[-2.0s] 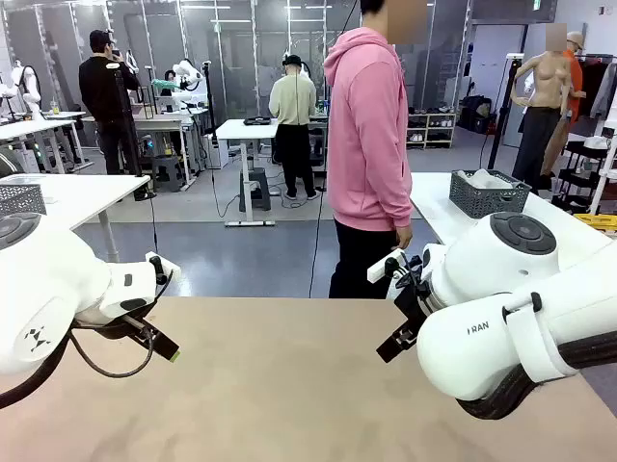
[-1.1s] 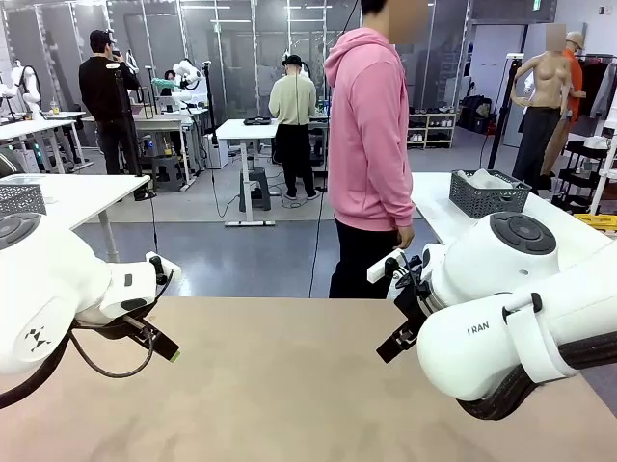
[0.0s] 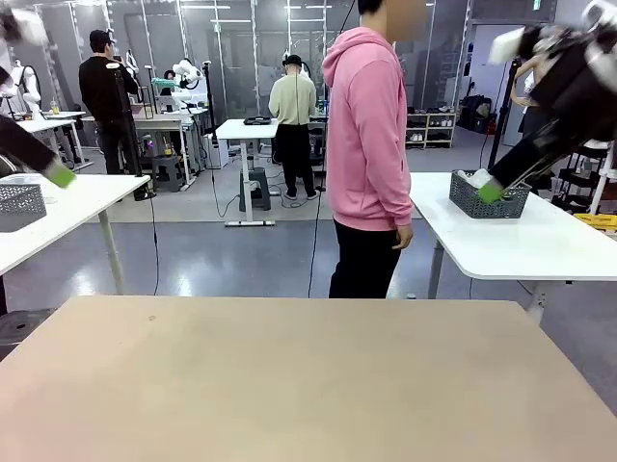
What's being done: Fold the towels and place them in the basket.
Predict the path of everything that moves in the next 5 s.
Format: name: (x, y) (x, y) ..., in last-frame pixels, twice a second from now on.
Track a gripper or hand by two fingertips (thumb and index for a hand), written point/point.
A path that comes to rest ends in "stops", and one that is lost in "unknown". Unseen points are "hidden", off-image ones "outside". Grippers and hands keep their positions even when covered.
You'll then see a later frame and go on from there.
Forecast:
green towel: hidden hidden hidden hidden hidden hidden hidden (452, 162) (433, 171) (431, 171) hidden
dark gray plastic basket: (489, 194) (489, 194) (489, 194) (489, 194) (489, 194) (474, 171) (481, 134) (483, 127) (480, 141) (476, 185) (499, 215)
gray towel: hidden hidden hidden hidden hidden hidden hidden (447, 175) (435, 182) (435, 182) hidden
white towel: (484, 181) (484, 181) (484, 181) (484, 181) hidden hidden (467, 152) (471, 181) (481, 188) (481, 188) hidden
hand on the left: (402, 244)/(393, 248) (401, 241)/(393, 244) (438, 216)/(436, 222) (475, 191)/(478, 200) (508, 185)/(510, 196) (492, 158)/(494, 171) (492, 127)/(496, 136) (492, 122)/(497, 130) (490, 134)/(495, 144) (488, 176)/(493, 189) (456, 216)/(462, 228)
robot's left gripper: (72, 185)/(36, 165) outside outside outside stops
robot's right gripper: (523, 177)/(483, 196) outside/(576, 159) outside/(607, 149) stops

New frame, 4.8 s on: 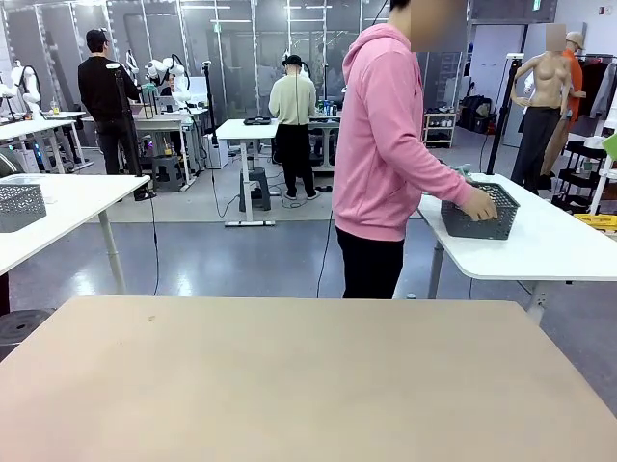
green towel: hidden hidden hidden hidden (435, 170) (435, 170) (434, 168) (442, 145) (392, 165) (301, 244) (282, 255)
dark gray plastic basket: (479, 210) (529, 222) (560, 229) stops
hand on the left: (491, 202)/(496, 217) (405, 236)/(412, 245) (364, 255)/(374, 261) (388, 256)/(396, 260) (399, 266)/(393, 270) (402, 272)/(394, 277) (398, 245)/(391, 250) (399, 216)/(394, 222) (364, 201)/(361, 211) (281, 218)/(279, 228) (212, 220)/(215, 228)
hand on the right: outside outside (503, 199)/(515, 202) (472, 189)/(479, 195) (447, 183)/(453, 189) (423, 172)/(428, 175) (428, 159)/(429, 164) (438, 125)/(439, 130) (400, 132)/(404, 137) (329, 205)/(338, 208) (333, 225)/(340, 229)

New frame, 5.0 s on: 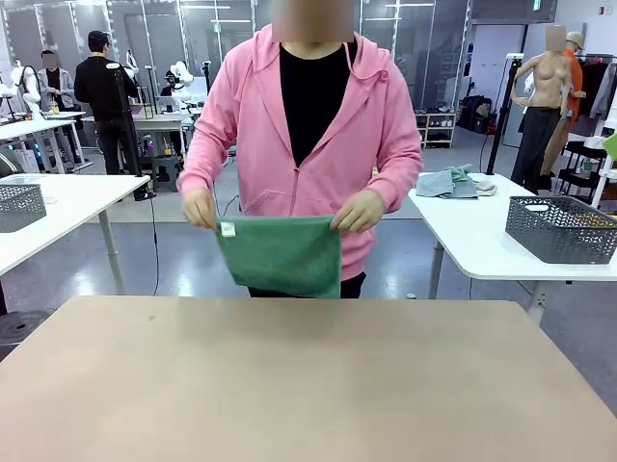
green towel: (282, 255) (265, 298) (269, 346) (272, 384) stops
hand on the left: (212, 220)/(215, 228) (169, 211)/(163, 222) (191, 277)/(183, 286) (214, 328)/(203, 335) (236, 315)/(227, 323) (258, 302)/(250, 312) (309, 284)/(299, 291) (364, 267)/(354, 272) (409, 253)/(401, 260) outside outside
hand on the right: (333, 225)/(340, 229) (360, 204)/(365, 214) (353, 276)/(360, 283) (349, 326)/(357, 331) (358, 289)/(365, 297) (367, 253)/(373, 263) (372, 229)/(373, 238) outside outside outside (445, 142)/(449, 147)
robot's left gripper: outside outside outside outside outside outside outside outside (7, 141)/outside (103, 262)/(86, 226) (140, 338)/(137, 294)
robot's right gripper: outside/(604, 150) outside/(604, 150) outside/(604, 150) outside/(604, 150) outside/(604, 150) outside/(604, 150) outside/(604, 150) outside/(604, 150) (590, 153)/(554, 183) (463, 240)/(449, 283) (421, 308)/(412, 360)

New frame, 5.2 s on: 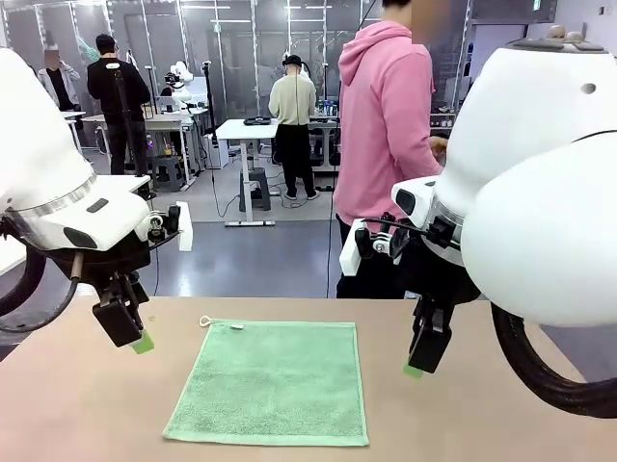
gray towel: hidden (441, 157) hidden (446, 190) (498, 155) (478, 193) (461, 211) stops
hand on the left: outside (441, 162)/(443, 168) outside (481, 162)/(484, 171) (516, 117)/(519, 126) (470, 181)/(468, 191) (443, 207)/(437, 217) (443, 208)/(436, 217) (462, 210)/(461, 218) (482, 213)/(486, 218) (481, 210)/(485, 216)
hand on the right: (445, 142)/(449, 147) (437, 127)/(440, 132) outside outside (473, 106)/(478, 113) outside outside outside outside outside outside
robot's left gripper: (146, 347)/(145, 302) (147, 347)/(145, 302) (150, 381)/(161, 332) (166, 415)/(178, 367) (178, 429)/(189, 384) (175, 440)/(188, 397) (176, 454)/(190, 411) (175, 460)/(188, 417) (175, 460)/(188, 419) (177, 453)/(185, 425) (180, 443)/(182, 437)
robot's right gripper: (421, 319)/(411, 371) (421, 319)/(410, 371) (403, 346)/(394, 400) (369, 386)/(364, 441) (358, 400)/(357, 454) (355, 399)/(358, 450) (354, 414)/outside (352, 420)/outside (353, 424)/outside (352, 444)/(352, 452) (350, 437)/(351, 449)

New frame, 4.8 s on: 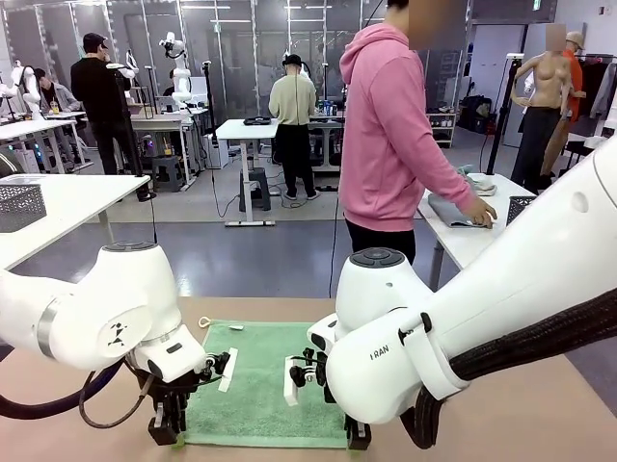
green towel: (272, 385) (271, 388) (270, 392) (270, 400) (272, 392) (274, 382) (276, 376) stops
gray towel: (457, 212) (459, 212) (458, 208) (449, 190) hidden hidden hidden hidden hidden (495, 243) (500, 246)
hand on the left: (490, 214)/(496, 218) (468, 205)/(469, 212) (450, 197)/(446, 207) outside outside outside outside (460, 230)/(453, 237) (476, 234)/(470, 242) (495, 242)/(492, 252) (500, 249)/(500, 260)
hand on the right: outside outside (441, 179)/(446, 183) (435, 166)/(448, 166) outside outside outside outside outside outside outside
robot's left gripper: (181, 441)/(182, 439) (180, 443)/(182, 437) (180, 445)/(181, 439) (178, 436)/(180, 430) (183, 400)/(185, 394) (195, 351)/(196, 347) (196, 340)/(197, 337) (205, 344)/(206, 342) (214, 343)/(214, 335) (213, 343)/(212, 332) (214, 335)/(209, 314)
robot's right gripper: (351, 444)/(351, 445) (350, 441)/(351, 443) (349, 438)/(349, 440) (352, 429)/(353, 431) (361, 401)/(361, 403) (351, 370)/(351, 371) (355, 353)/(355, 354) (355, 348)/(355, 349) (352, 346)/(352, 352) (358, 332)/(355, 352) (364, 318)/(356, 345)

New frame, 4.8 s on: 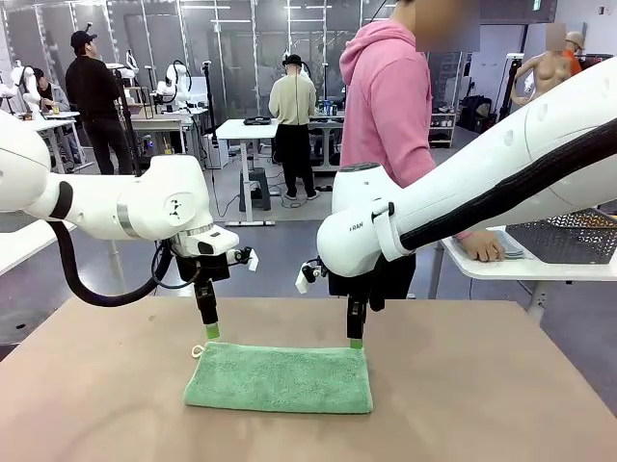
hand on the left: (500, 249)/(500, 260) outside outside outside outside outside outside outside (406, 217)/(401, 225) (429, 199)/(423, 209) (448, 182)/(443, 194)
hand on the right: outside outside outside outside outside outside (432, 185)/(440, 182) (446, 170)/(455, 164) (443, 175)/(452, 171) (446, 160)/(451, 154) (450, 144)/(452, 138)
robot's left gripper: (214, 335)/(211, 315) (215, 341)/(200, 322) (203, 343)/(171, 327) (202, 345)/(170, 329) (178, 282)/(149, 266) (71, 227)/(52, 212) outside outside outside stops
robot's right gripper: (361, 323)/(356, 346) (376, 319)/(353, 344) (390, 342)/(350, 358) (390, 344)/(349, 360) (391, 364)/(346, 366) (384, 382)/(339, 373) (382, 385)/(338, 374) (380, 384)/(337, 373) (365, 386)/(347, 382) (360, 382)/(345, 379) (352, 381)/(349, 380)

